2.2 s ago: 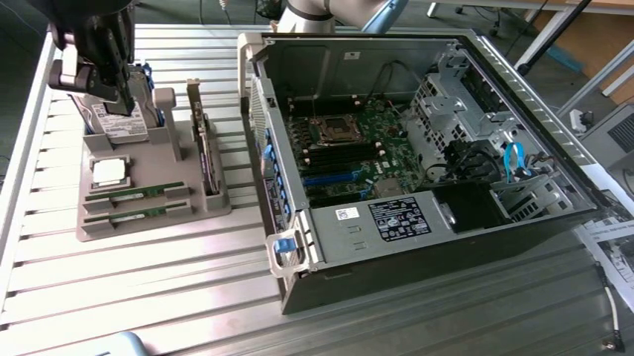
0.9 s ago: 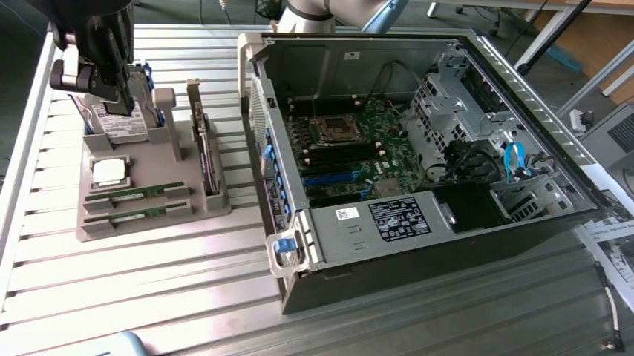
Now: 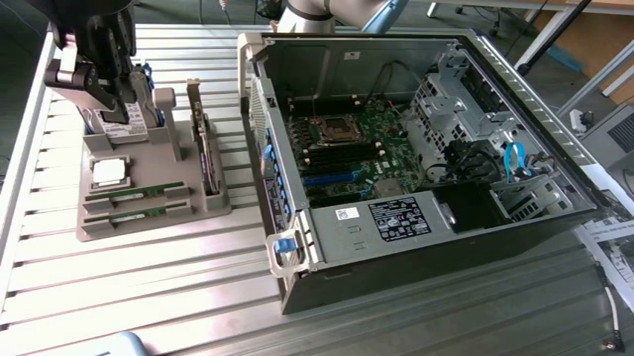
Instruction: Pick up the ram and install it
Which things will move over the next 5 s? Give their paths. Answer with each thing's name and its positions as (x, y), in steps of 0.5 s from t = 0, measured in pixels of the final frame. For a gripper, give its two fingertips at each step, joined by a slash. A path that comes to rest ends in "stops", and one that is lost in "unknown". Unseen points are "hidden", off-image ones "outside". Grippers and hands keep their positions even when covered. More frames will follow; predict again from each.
gripper: (119, 134)/(108, 149) (120, 134)/(108, 149) (120, 136)/(109, 151) (121, 137)/(109, 152) (121, 139)/(110, 153) (122, 140)/(111, 155) (122, 142)/(111, 156) (123, 143)/(112, 158) stops

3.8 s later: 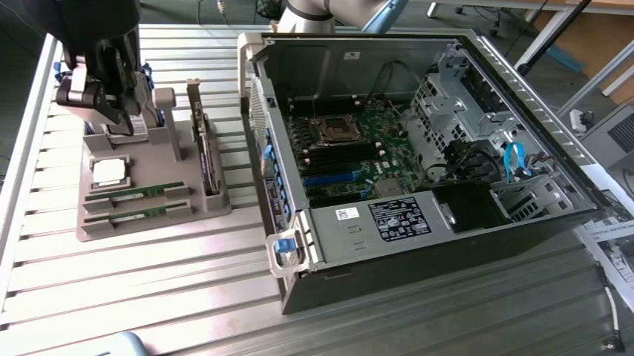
gripper: (123, 144)/(112, 159) (124, 145)/(113, 160) (124, 147)/(113, 161) (125, 148)/(114, 163) (125, 149)/(115, 164) (126, 150)/(115, 165) (126, 152)/(116, 166) (127, 153)/(116, 168) stops

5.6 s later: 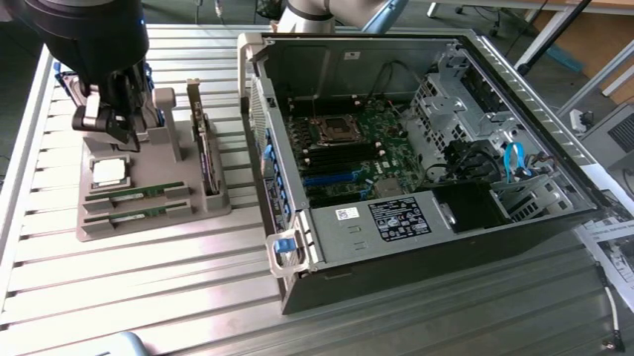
gripper: (129, 158)/(119, 173) (129, 160)/(119, 174) (130, 161)/(120, 175) (130, 162)/(120, 176) (131, 163)/(121, 177) (131, 164)/(122, 179) (132, 166)/(122, 180) (133, 167)/(123, 181) stops

